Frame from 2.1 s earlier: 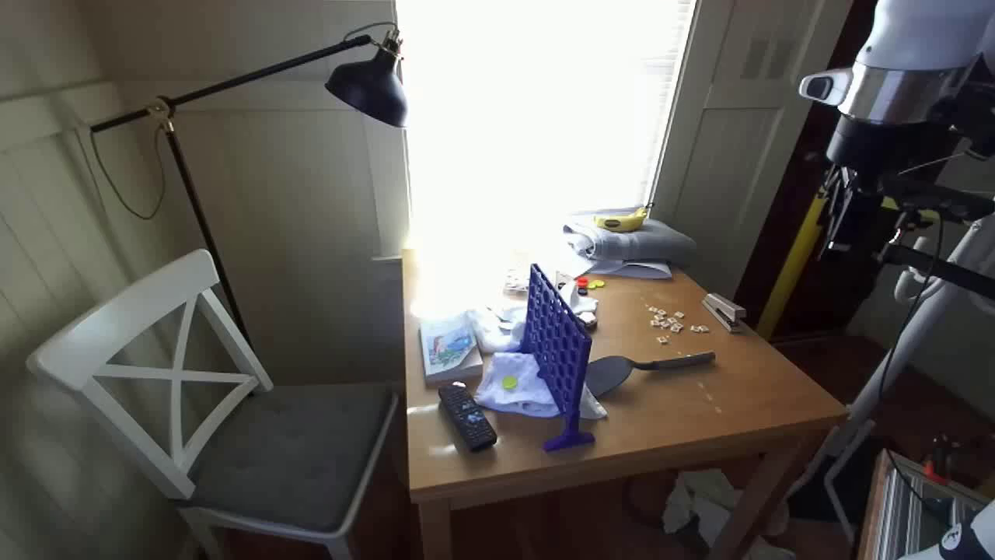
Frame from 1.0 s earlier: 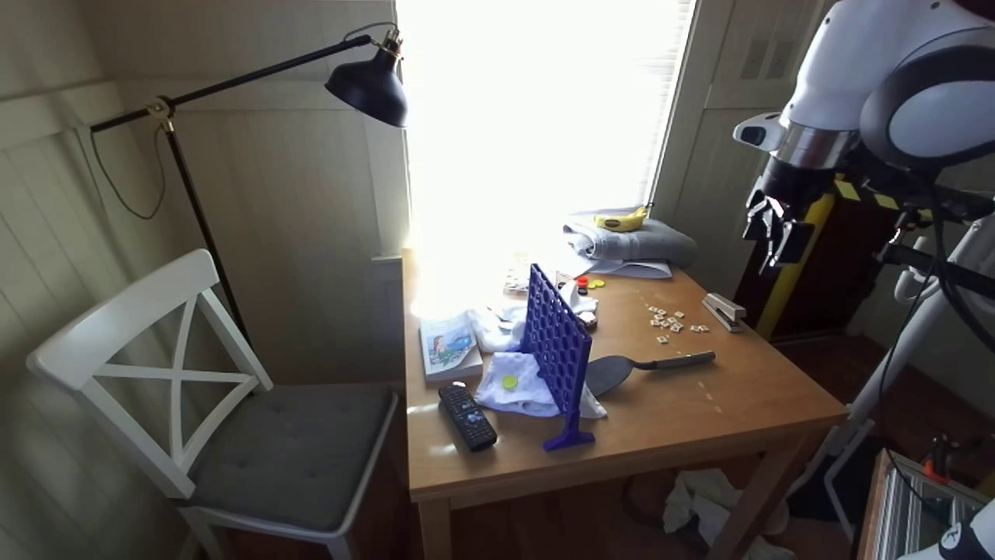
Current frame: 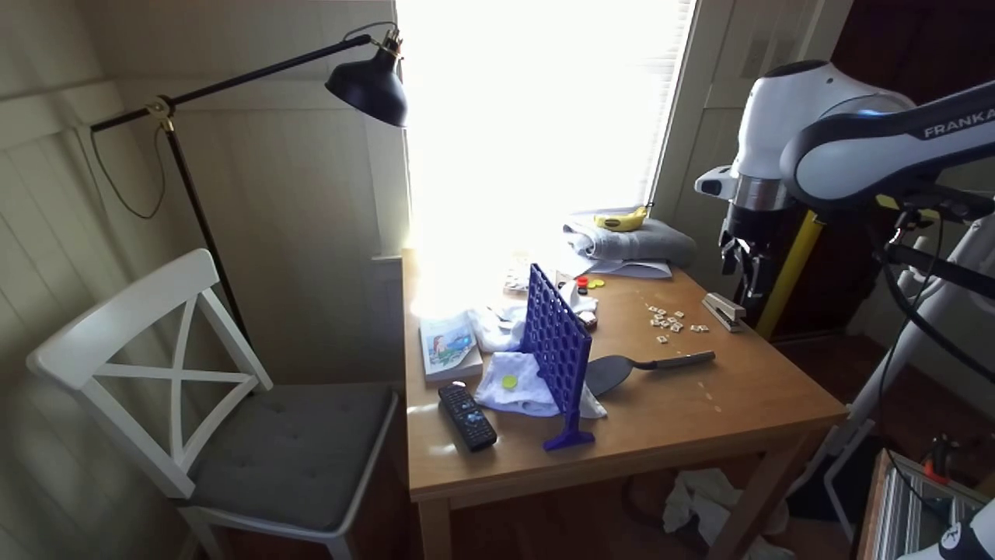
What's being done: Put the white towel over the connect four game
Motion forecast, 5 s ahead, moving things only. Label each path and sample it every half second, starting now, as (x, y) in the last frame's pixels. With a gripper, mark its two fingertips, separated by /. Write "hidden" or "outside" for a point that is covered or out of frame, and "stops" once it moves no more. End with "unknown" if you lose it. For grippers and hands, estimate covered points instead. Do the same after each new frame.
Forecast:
gripper: (727, 274)/(746, 304) (670, 319)/(664, 344) (641, 329)/(626, 353) (627, 339)/(604, 358) (638, 356)/(612, 373) (634, 356)/(607, 372) (621, 359)/(595, 374) (617, 359)/(591, 375) (614, 355)/(587, 369) (597, 354)/(572, 366) (584, 366)/(567, 374)

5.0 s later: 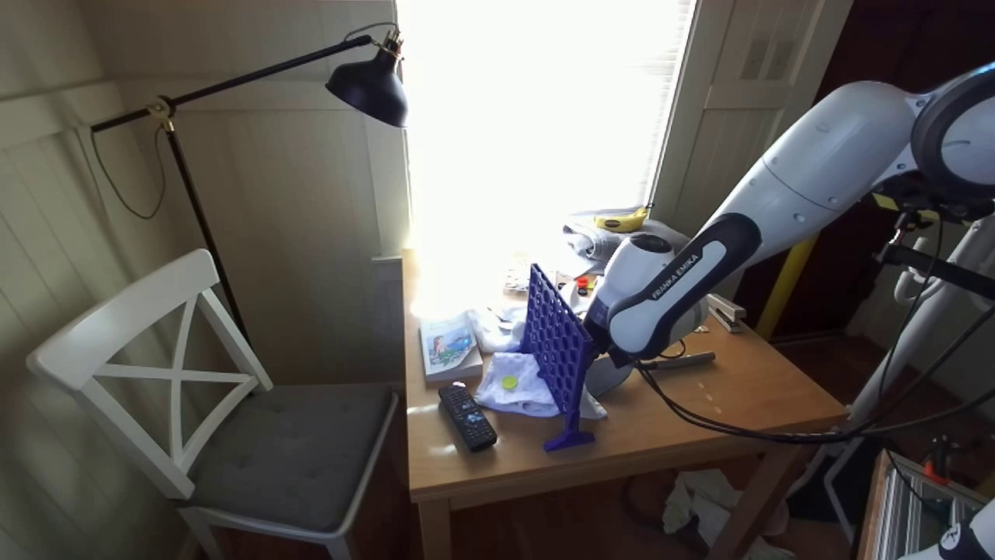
white towel: (535, 387) (538, 386) (544, 383) (596, 349) (597, 318) (656, 310) (683, 301) (712, 323) (686, 313) (652, 292) (618, 270)
yellow game disc: (510, 383) (513, 379) (518, 378) hidden hidden (545, 425) (538, 439) stops
gripper: (584, 366)/(567, 374) (577, 370)/(571, 373) (580, 364)/(579, 365) (604, 319)/(602, 319) (602, 289)/(600, 289) (673, 285)/(672, 285) (705, 263)/(703, 262) (728, 286)/(727, 286) (714, 264)/(712, 264) (708, 282)/(707, 282) (651, 223)/(650, 223)

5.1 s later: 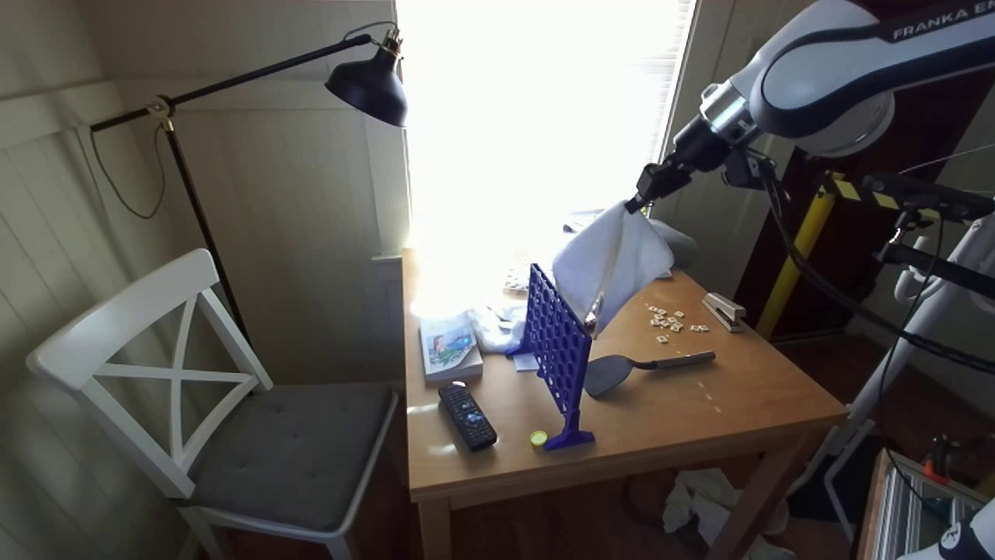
white towel: (609, 264) (596, 256) (605, 259) (601, 269) (578, 271) (558, 278) (554, 297) (549, 304) (547, 309) (547, 315) (547, 321)
gripper: (630, 210)/(629, 210) (600, 203)/(599, 203) (619, 197)/(618, 197) (611, 209)/(610, 209) (568, 215)/(567, 215) (527, 230)/(526, 230) (525, 270)/(523, 270) (506, 273)/(504, 274) (507, 301)/(506, 301) (514, 300)/(500, 304) (535, 211)/(504, 221)

